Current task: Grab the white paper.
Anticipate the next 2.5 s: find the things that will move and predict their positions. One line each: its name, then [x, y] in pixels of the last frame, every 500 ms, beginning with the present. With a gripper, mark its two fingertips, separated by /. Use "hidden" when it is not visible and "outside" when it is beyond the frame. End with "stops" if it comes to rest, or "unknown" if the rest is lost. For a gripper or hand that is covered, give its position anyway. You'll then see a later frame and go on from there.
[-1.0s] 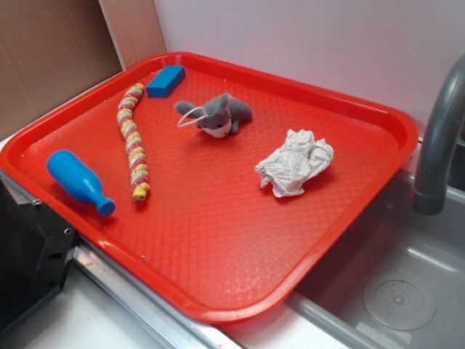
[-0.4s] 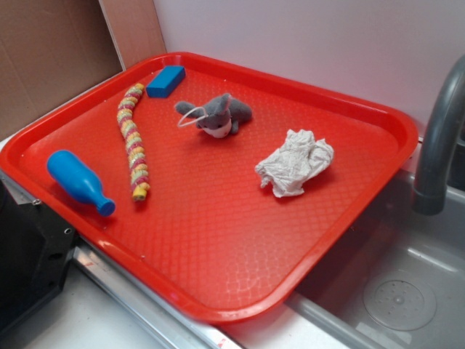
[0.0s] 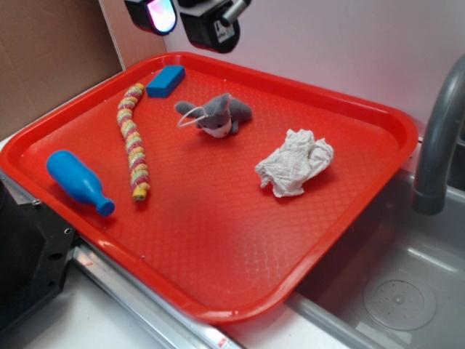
crumpled white paper: [294, 163] [294, 163] [294, 163] [294, 163] [291, 172] [284, 175]
black robot gripper: [161, 32]/[211, 49] [175, 40]/[223, 63] [230, 78]/[270, 115] [274, 121]/[306, 165] [276, 156]/[305, 199] [273, 173]/[292, 204]

